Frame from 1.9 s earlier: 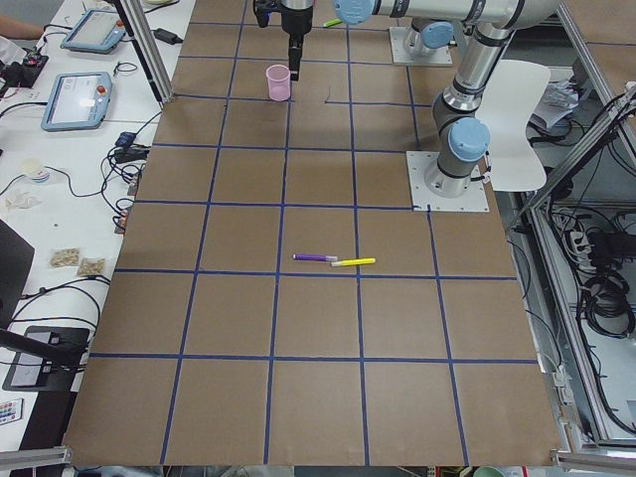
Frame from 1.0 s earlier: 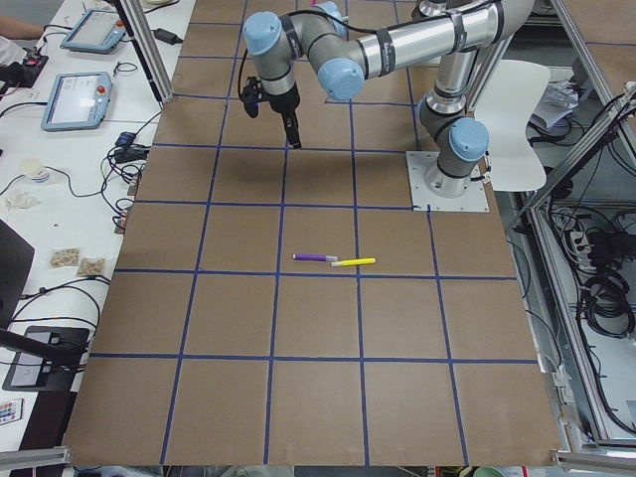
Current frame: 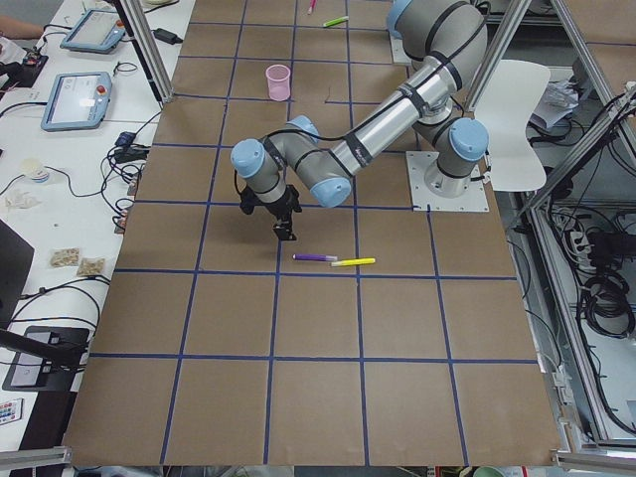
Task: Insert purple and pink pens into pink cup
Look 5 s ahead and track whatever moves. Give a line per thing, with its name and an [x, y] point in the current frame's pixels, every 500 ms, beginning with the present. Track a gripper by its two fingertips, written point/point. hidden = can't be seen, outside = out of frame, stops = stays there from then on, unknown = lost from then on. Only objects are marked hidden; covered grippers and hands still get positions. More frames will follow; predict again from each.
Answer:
purple pen: [315, 257] [315, 257] [315, 257] [315, 257] [315, 257] [315, 257] [315, 257] [314, 256] [314, 254] [311, 250] [303, 235]
robot's left gripper: [295, 237]/[300, 212] [292, 260]/[296, 234] [295, 266]/[295, 241] [300, 272]/[304, 247] [298, 269]/[302, 245] [302, 262]/[304, 248] [303, 262]/[305, 248] [304, 259]/[305, 252] [303, 258]/[304, 253] [300, 252]/[301, 248] [291, 236]/[292, 231]
robot's right gripper: outside outside outside outside outside outside outside outside outside outside [288, 7]/[284, 7]

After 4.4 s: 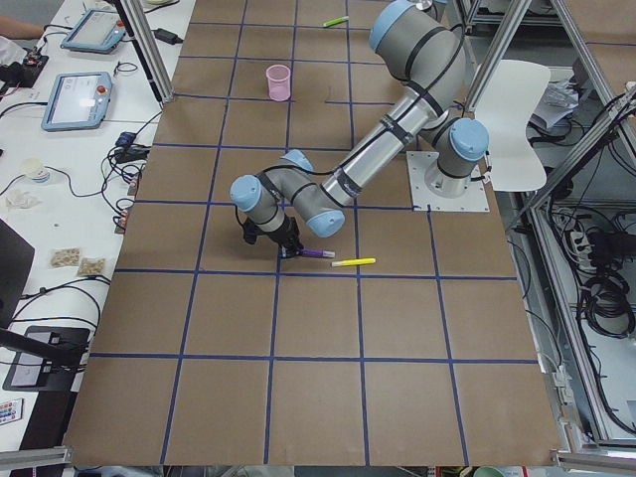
purple pen: [313, 253] [305, 238] [298, 224] [296, 216] [295, 209] [285, 186] [270, 154] [258, 122] [260, 93] [262, 64] [268, 57]
pink pen: hidden hidden [278, 37] [280, 55] [281, 73] [281, 80] stops
robot's left gripper: [301, 254]/[301, 249] [294, 240]/[294, 236] [285, 224]/[285, 219] [282, 214]/[282, 209] [281, 209]/[282, 204] [277, 198]/[278, 193] [262, 162]/[263, 157] [242, 113]/[244, 110] [238, 67]/[239, 63] [247, 48]/[248, 44] [258, 49]/[258, 45]
robot's right gripper: outside [289, 0]/outside [284, 26]/[281, 25] [283, 39]/[279, 38] [285, 48]/[281, 47] [291, 46]/[270, 41] [281, 11]/outside outside outside outside outside

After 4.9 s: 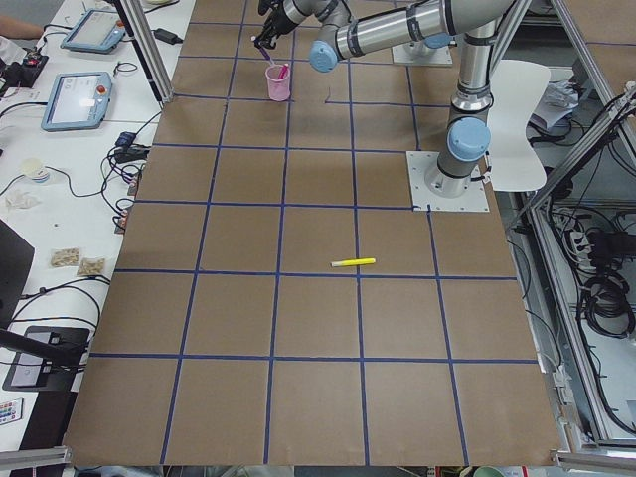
purple pen: [267, 56] [269, 64] [271, 69] [273, 70] [275, 73] [276, 76] stops
robot's left gripper: [257, 48]/[258, 44] [258, 55]/[259, 51] [260, 58]/[260, 54] [262, 60]/[262, 56] [264, 62]/[264, 58] [267, 65]/[267, 61] [268, 69]/[269, 58] [266, 72]/[269, 52] [261, 73]/[266, 55] [278, 82]/[284, 63] [287, 78]/[290, 58]

